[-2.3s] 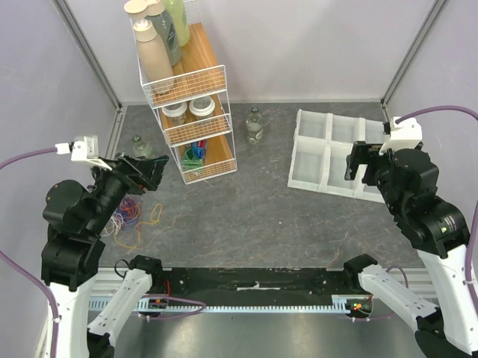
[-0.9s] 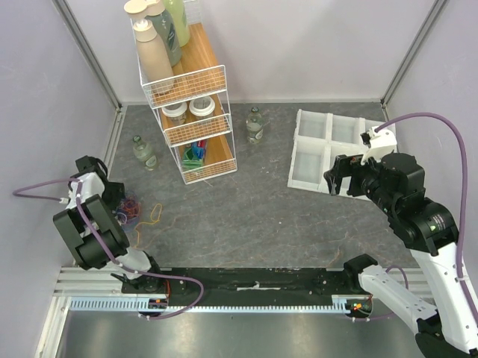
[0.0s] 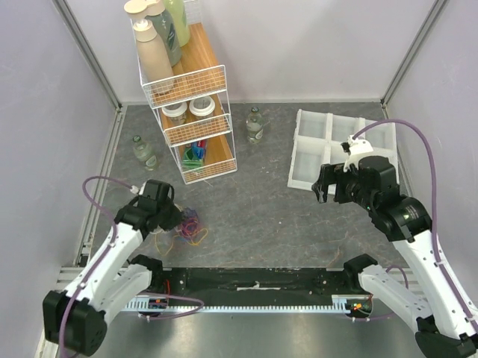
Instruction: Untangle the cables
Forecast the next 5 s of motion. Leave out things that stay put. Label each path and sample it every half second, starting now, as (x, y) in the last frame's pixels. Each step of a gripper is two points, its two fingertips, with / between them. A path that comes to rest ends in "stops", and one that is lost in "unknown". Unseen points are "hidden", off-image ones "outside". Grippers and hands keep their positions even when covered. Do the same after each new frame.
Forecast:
pink cable: (190, 227) (245, 238) (243, 236) (240, 232) (246, 231) (261, 214) (280, 183) (301, 155) (308, 143) (311, 121) (316, 84)
white cable: (172, 222) (241, 212) (239, 210) (231, 214) (227, 227) (232, 232) (240, 228) stops
white cable: (169, 222) (239, 210) (237, 208) (230, 213) (224, 228) (227, 233) (236, 228) stops
yellow cable: (183, 239) (239, 249) (236, 246) (236, 242) (243, 242) (248, 248) (250, 255) stops
blue cable: (184, 228) (244, 235) (241, 235) (234, 233) (231, 237) (234, 243) (236, 245) stops
purple cable bundle: (187, 224) (248, 233) (244, 231) (240, 226) (244, 226) (251, 230) (255, 234) stops
robot's left gripper: (183, 219)/(183, 219) (246, 227)/(246, 227) (246, 223)/(246, 223) (236, 222)/(236, 222) (220, 220)/(230, 217) (237, 235)/(244, 233) (230, 240)/(237, 238) (225, 237)/(234, 234) (226, 232)/(235, 230) (228, 228)/(238, 228) (225, 226)/(234, 228)
robot's right gripper: (313, 187)/(339, 182) (266, 231)/(284, 223) (244, 264)/(255, 248) (249, 251)/(249, 251) (256, 239)/(256, 239) (257, 204)/(257, 204) (301, 138)/(301, 138) (306, 113)/(306, 113) (313, 96)/(313, 96) (312, 70)/(312, 70) (337, 57)/(337, 57)

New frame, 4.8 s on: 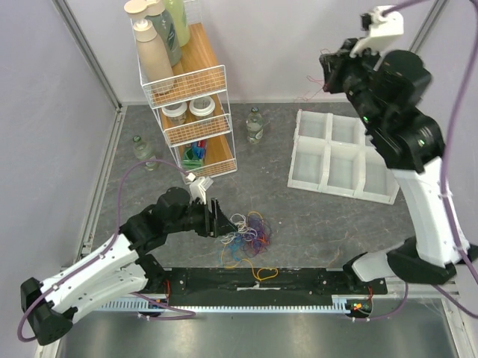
pink cable: (314, 82) (322, 89) (330, 96) (328, 118) (321, 141) (316, 154) (306, 167) (306, 168) (309, 164) (308, 165) (306, 167)
robot's left gripper: (227, 227)/(236, 228) (221, 232)/(228, 232) (220, 236)/(227, 234) (222, 234)/(230, 232) (222, 234)/(230, 233) (223, 233)/(232, 231) (223, 232)/(231, 231) (224, 235)/(232, 233) stops
robot's right gripper: (323, 55)/(323, 55) (314, 84)/(314, 84) (328, 86)/(328, 86) (340, 61)/(340, 61) (326, 94)/(326, 94) (321, 117)/(321, 117) (311, 148)/(311, 148) (299, 166)/(300, 166) (312, 141)/(331, 142) (320, 148)/(320, 148) (305, 165)/(313, 165)

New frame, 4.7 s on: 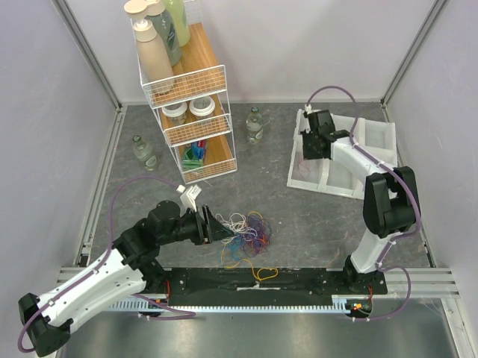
white cable: (239, 227) (239, 230) (239, 232) (237, 224) (229, 210) (208, 207) (216, 217) (217, 218) (224, 214) (238, 206) (246, 201)
white cable: (233, 227) (232, 230) (232, 232) (232, 224) (227, 209) (204, 207) (212, 216) (212, 216) (210, 214) (176, 207) (126, 214)
yellow cable: (250, 256) (250, 256) (250, 256) (250, 255) (247, 251) (242, 244) stops
blue cable: (237, 245) (237, 246) (237, 247) (236, 245) (232, 237) (223, 233) stops
purple cable bundle: (255, 235) (255, 235) (255, 235) (255, 233) (258, 229) (258, 223) stops
robot's left gripper: (225, 234)/(233, 233) (225, 237)/(236, 235) (234, 230)/(245, 230) (239, 224)/(239, 224) (216, 192)/(216, 192) (198, 191)/(198, 191) (212, 203)/(212, 203) (215, 205)/(215, 205) (203, 202)/(203, 202) (156, 196)/(156, 196) (91, 196)/(91, 196)
robot's right gripper: (309, 156)/(309, 156) (294, 160)/(310, 158) (267, 234)/(278, 228) (256, 239)/(267, 233) (264, 233)/(264, 233) (258, 226)/(273, 220) (236, 213)/(246, 202) (221, 224)/(228, 213) (236, 214)/(236, 214) (307, 207)/(307, 207) (358, 181)/(358, 181)

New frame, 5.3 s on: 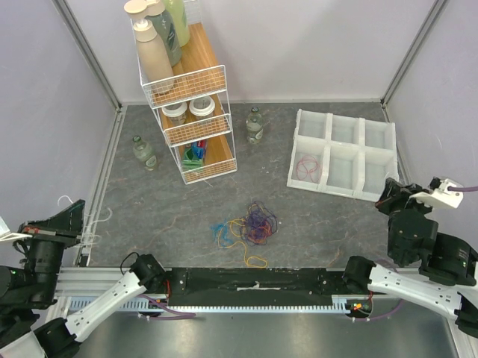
white cable: hidden (382, 174) (363, 169) (352, 166) hidden hidden hidden (339, 176) stops
white cable: (88, 227) (121, 221) (148, 217) (165, 216) (170, 218) (186, 221) (201, 224) (213, 225) (212, 219) (207, 211) (207, 206)
robot's left gripper: (82, 199)/(82, 199) (121, 195)/(121, 195) (151, 195)/(151, 195) (159, 197)/(159, 197) (165, 199)/(165, 199) (190, 203)/(190, 203) (214, 210)/(214, 210) (215, 210)/(215, 210) (208, 209)/(208, 209) (158, 202)/(158, 202) (156, 207)/(156, 207)
robot's right gripper: (388, 178)/(388, 178) (331, 171)/(331, 171) (351, 118)/(351, 118) (362, 111)/(362, 111) (347, 158)/(347, 158) (315, 164)/(339, 163) (223, 243)/(233, 220) (217, 243)/(226, 229) (226, 233)/(226, 233) (252, 218)/(252, 218) (263, 206)/(263, 206)

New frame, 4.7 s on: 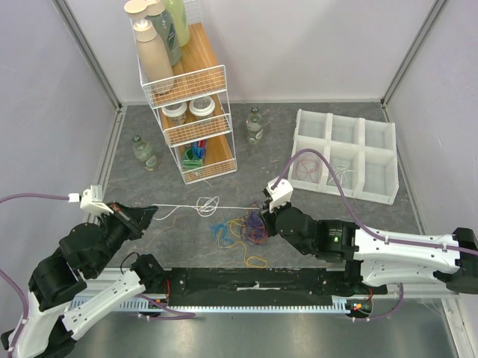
white cable: (203, 207) (209, 205) (194, 233) (198, 233) (201, 232) (204, 232) (203, 231) (196, 214) (181, 211) (165, 224) (187, 225)
robot's left gripper: (155, 205)/(155, 205) (164, 204)/(164, 204) (201, 206)/(201, 206) (204, 207)/(204, 207) (204, 207)/(204, 207) (204, 206)/(204, 206) (204, 204)/(204, 204) (144, 199)/(144, 199) (130, 199)/(130, 199) (181, 197)/(181, 197) (197, 200)/(197, 200)
robot's right gripper: (259, 210)/(259, 210) (266, 205)/(266, 205) (241, 232)/(257, 213) (218, 243)/(228, 226) (214, 248)/(222, 232) (216, 254)/(223, 239) (219, 247)/(219, 247) (253, 227)/(253, 227) (255, 236)/(264, 230) (221, 219)/(237, 198) (213, 224)/(219, 199)

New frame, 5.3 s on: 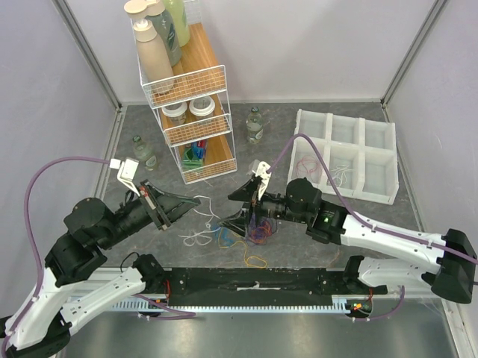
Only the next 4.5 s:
white cable: (202, 226) (220, 237) (239, 187) (268, 175) (300, 174) (332, 173) (340, 172) stops
robot's left gripper: (200, 199)/(200, 199) (205, 197)/(205, 197) (197, 195)/(206, 197) (190, 198)/(200, 200) (191, 203)/(202, 205) (201, 212)/(211, 214) (207, 216)/(218, 217) (219, 229)/(229, 229) (218, 236)/(230, 235) (218, 230)/(218, 230)
robot's right gripper: (218, 222)/(227, 198) (213, 224)/(220, 203) (233, 188)/(233, 188) (341, 120)/(341, 120) (354, 152)/(354, 152) (339, 177)/(339, 177) (333, 166)/(350, 168) (272, 201)/(284, 197) (253, 229)/(263, 224) (238, 244)/(248, 237)

